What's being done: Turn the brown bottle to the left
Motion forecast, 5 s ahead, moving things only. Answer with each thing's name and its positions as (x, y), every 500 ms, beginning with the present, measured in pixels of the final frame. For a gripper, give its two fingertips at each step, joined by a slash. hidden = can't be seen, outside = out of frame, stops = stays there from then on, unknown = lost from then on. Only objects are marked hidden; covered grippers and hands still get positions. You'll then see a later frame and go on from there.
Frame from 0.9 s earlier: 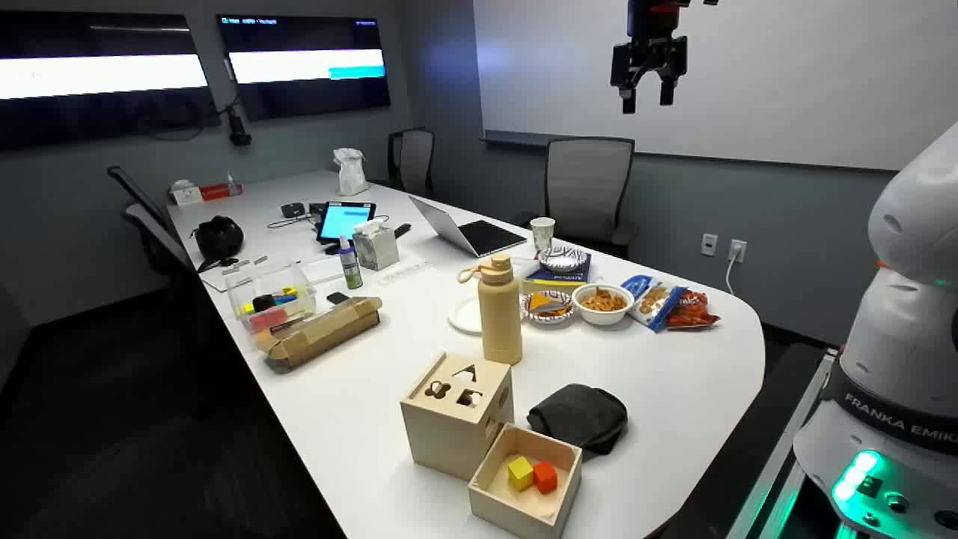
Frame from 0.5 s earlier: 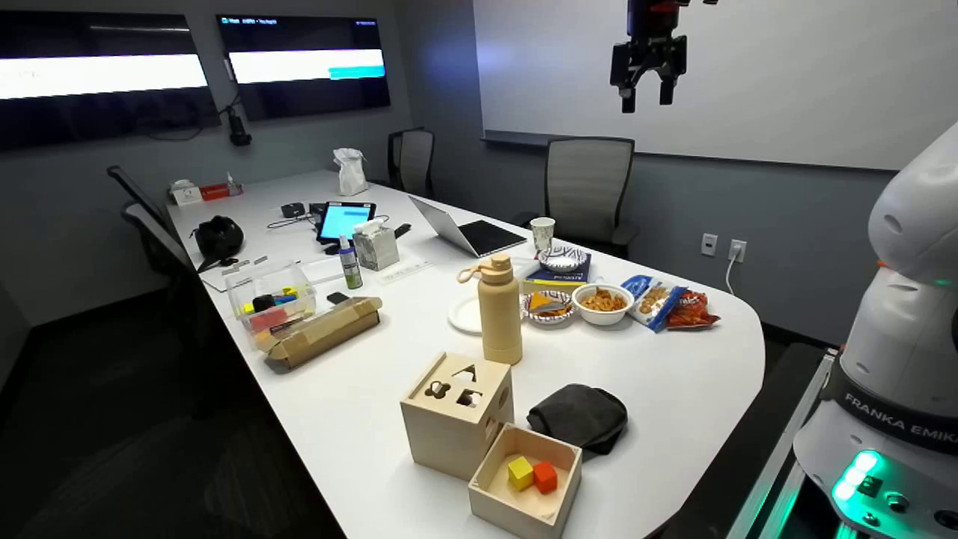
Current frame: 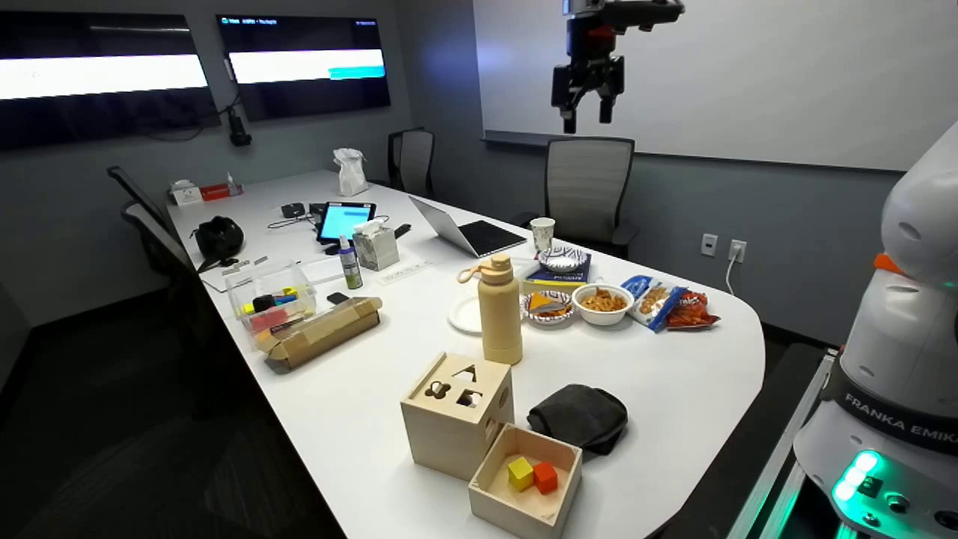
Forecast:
gripper: (603, 124)/(570, 134) (538, 175)/(506, 186) (529, 214)/(497, 223) (523, 236)/(492, 246) (515, 244)/(485, 254) (509, 249)/(485, 258) (510, 257)/(490, 264) (508, 260)/(494, 265) stops

